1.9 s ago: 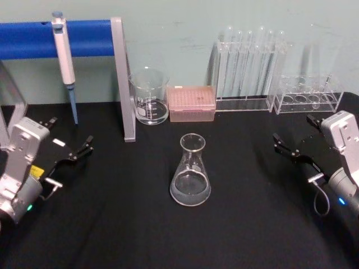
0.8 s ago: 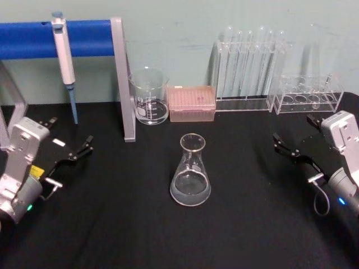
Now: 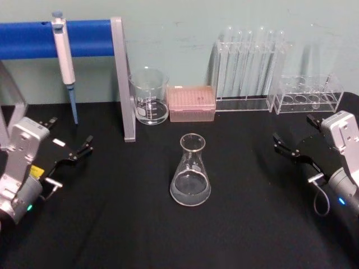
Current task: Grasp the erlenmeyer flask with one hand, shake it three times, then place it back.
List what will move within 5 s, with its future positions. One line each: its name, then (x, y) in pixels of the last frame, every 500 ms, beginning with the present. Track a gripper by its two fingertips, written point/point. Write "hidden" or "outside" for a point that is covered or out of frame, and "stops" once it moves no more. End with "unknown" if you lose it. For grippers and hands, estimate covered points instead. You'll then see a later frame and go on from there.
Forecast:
robot's right gripper: (279, 137)/(311, 119) (277, 133)/(309, 116) (260, 138)/(288, 119) (235, 152)/(260, 130) (213, 169)/(236, 145) (195, 169)/(218, 143) (183, 166)/(205, 141) (178, 164)/(200, 139) (176, 161)/(198, 137) (176, 162)/(198, 137) (178, 157)/(195, 140)

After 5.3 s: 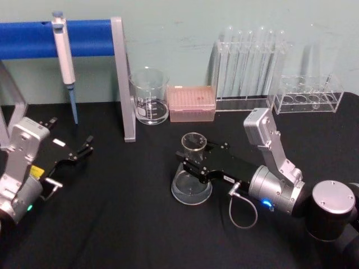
glass erlenmeyer flask: (192, 171) (193, 168) (197, 143) (202, 124) (206, 118) (207, 118) (196, 130) (179, 147) (166, 172) (162, 176) (174, 153)
robot's right gripper: (182, 154)/(192, 143) (183, 150)/(193, 140) (186, 122)/(198, 111) (193, 99)/(206, 89) (198, 97)/(211, 87) (199, 97)/(211, 87) (189, 106)/(201, 94) (167, 128)/(178, 114) (150, 157)/(159, 140) (146, 163)/(154, 146) (159, 135)/(169, 121)

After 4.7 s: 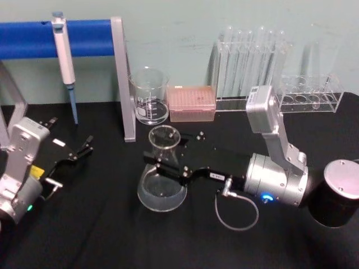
glass erlenmeyer flask: (163, 171) (181, 140) (208, 118) (231, 107) (240, 104) (228, 112) (202, 130) (180, 150) (166, 174) (164, 183) (176, 154)
robot's right gripper: (149, 155)/(157, 138) (170, 121)/(181, 108) (200, 97)/(212, 87) (224, 86)/(237, 77) (236, 82)/(250, 74) (220, 90)/(233, 81) (192, 106)/(204, 95) (166, 132)/(177, 118) (152, 158)/(160, 141) (149, 168)/(156, 149) (163, 137)/(172, 122)

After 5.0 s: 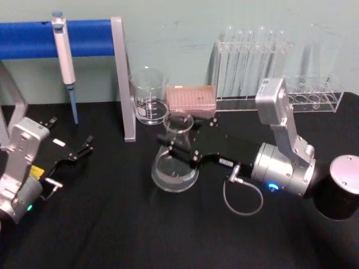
glass erlenmeyer flask: (176, 154) (205, 121) (234, 104) (245, 99) (232, 105) (209, 119) (202, 128) (199, 135) (197, 143) (197, 154) (195, 159)
robot's right gripper: (163, 137)/(172, 122) (195, 99)/(207, 88) (226, 81)/(240, 72) (241, 77)/(255, 69) (225, 82)/(239, 74) (198, 99)/(210, 89) (189, 107)/(201, 96) (188, 109)/(200, 98) (187, 122)/(198, 111) (186, 135)/(198, 125) (184, 141)/(195, 130)

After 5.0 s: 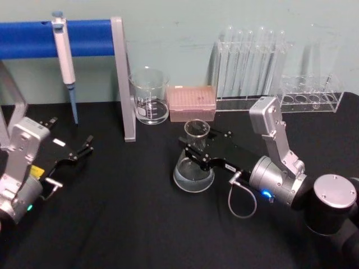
glass erlenmeyer flask: (195, 159) (193, 163) (192, 165) stops
robot's right gripper: (184, 141)/(195, 130) (182, 145)/(193, 135) (180, 147)/(191, 137) (180, 148)/(190, 137) (180, 149)/(191, 138) (175, 154)/(196, 133) (176, 156)/(199, 133) (196, 163)/(218, 139) (216, 167)/(237, 141) (228, 149)/(253, 126) (236, 115)/(266, 99)

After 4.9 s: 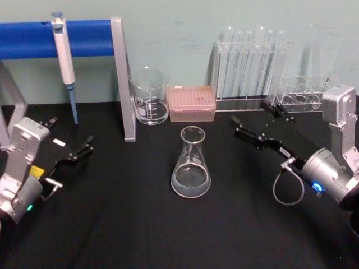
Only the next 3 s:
robot's right gripper: (236, 121)/(264, 105) (234, 106)/(266, 95) (228, 114)/(260, 104) (226, 128)/(256, 119) (226, 142)/(255, 132) stops

